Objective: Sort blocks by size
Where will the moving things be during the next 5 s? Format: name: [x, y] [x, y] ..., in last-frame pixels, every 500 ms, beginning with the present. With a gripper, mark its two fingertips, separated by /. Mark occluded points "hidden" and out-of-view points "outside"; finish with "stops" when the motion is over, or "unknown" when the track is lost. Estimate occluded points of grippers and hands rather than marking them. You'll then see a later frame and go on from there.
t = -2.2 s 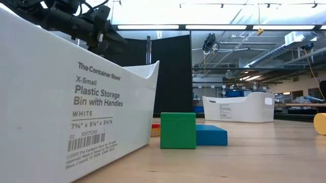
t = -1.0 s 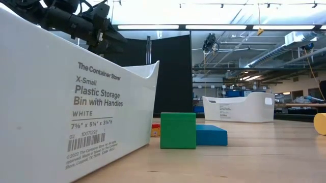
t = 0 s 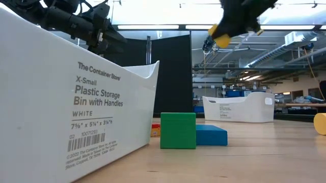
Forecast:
yellow rectangular block: [220, 37] [213, 56] [215, 67] [223, 77] [229, 82] [231, 84] [231, 84] hidden hidden hidden hidden
robot's left gripper: [125, 53]/[129, 45] [123, 57]/[128, 48] [123, 58]/[127, 50] [122, 58]/[127, 50] [121, 59]/[126, 51] [121, 59]/[126, 51] [121, 59]/[126, 51] [123, 58]/[126, 49] [62, 81]/[62, 76] [23, 101]/outside [11, 125]/outside
robot's right gripper: [213, 39]/[218, 40] [209, 59]/[214, 61] [210, 68]/[215, 72] [217, 78]/[223, 81] [224, 84]/[230, 86] [225, 84]/[231, 86] [225, 85]/[232, 87] [209, 74]/[223, 82] [197, 46]/[203, 56] stops

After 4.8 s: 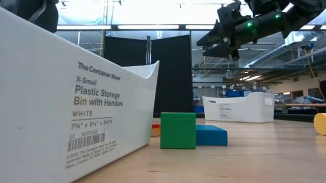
red block: hidden hidden [119, 56] [114, 46] [63, 13] hidden hidden hidden hidden hidden hidden
robot's left gripper: [11, 117]/outside [1, 130]/outside [59, 104]/[51, 103] [112, 48]/[99, 37] [50, 18]/outside [73, 25]/outside [113, 5]/outside outside outside outside outside
robot's right gripper: [197, 45]/[203, 54] [197, 45]/[203, 54] [195, 29]/[201, 40] outside/[197, 1] outside/[198, 9] outside/[196, 11] [185, 26]/[191, 36] [164, 73]/[177, 77] [168, 101]/[183, 101] [175, 112]/[189, 111] [174, 112]/[188, 111]

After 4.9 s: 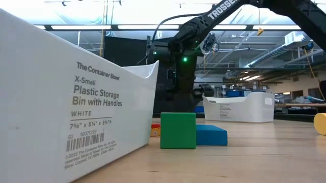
yellow block: hidden hidden hidden [180, 79] [222, 78] [239, 95] hidden hidden hidden hidden hidden
robot's left gripper: outside outside outside outside [121, 20]/[122, 6] [130, 53]/[136, 45] [115, 81]/[120, 77] [71, 65]/[66, 55] outside outside outside
robot's right gripper: [175, 112]/[189, 112] [174, 120]/[188, 120] [176, 121]/[184, 121] [174, 92]/[182, 92] [221, 73]/[228, 71] [231, 89]/[246, 85] [214, 80]/[227, 78] [198, 69]/[210, 69] [192, 64]/[203, 67] [186, 55]/[198, 60] [184, 48]/[195, 54]

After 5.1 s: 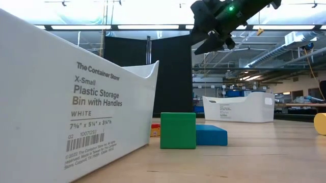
green block: hidden hidden hidden [18, 8] [60, 21] hidden hidden hidden hidden hidden hidden
green cube: [178, 131] [178, 131] [178, 131] [178, 131] [178, 131] [178, 131] [178, 131] [178, 131] [178, 131] [178, 130] [183, 93]
robot's left gripper: outside outside outside outside [78, 60]/[53, 51] [107, 71]/[40, 43] outside outside outside outside outside
robot's right gripper: [184, 47]/[196, 53] [185, 47]/[196, 53] [185, 47]/[196, 53] [183, 44]/[194, 51] [178, 21]/[184, 35] outside/[203, 13] outside/[217, 29] [185, 47]/[180, 69] [175, 114]/[178, 113] [174, 136]/[176, 130] [181, 117]/[180, 115]

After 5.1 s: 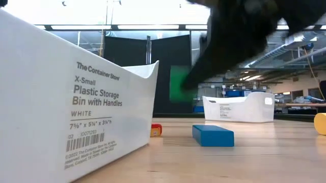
green cube: [184, 84] [119, 2] hidden hidden hidden hidden hidden hidden hidden hidden hidden
robot's left gripper: outside outside outside outside [36, 55]/[15, 28] outside outside outside [34, 52]/[30, 44] [175, 42]/[179, 36] [218, 72]/[222, 68]
robot's right gripper: [183, 89]/[183, 89] outside/[123, 4] outside/[90, 23] outside [214, 15]/[220, 34] [208, 22]/[215, 39] [207, 18]/[214, 36] [205, 13]/[212, 30] outside/[214, 9] outside outside

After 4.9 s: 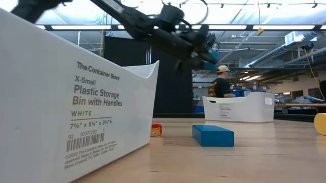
blue block: [211, 60] [224, 83] hidden hidden hidden hidden hidden hidden hidden hidden hidden
yellow cylinder: [321, 124] [321, 124] [321, 124] [321, 124] [321, 124] [321, 124] [321, 124] [321, 124] [321, 124] [320, 124] [314, 113]
robot's left gripper: [211, 68]/[216, 63] [225, 90]/[230, 86] [214, 87]/[228, 80] [177, 52]/[183, 45] [129, 29]/[130, 18] [122, 26]/[119, 10] [119, 28]/[116, 12] stops
robot's right gripper: outside outside outside outside outside [225, 38]/[226, 52] outside/[310, 77] outside outside/[325, 121] outside/[325, 131] outside/[324, 132]

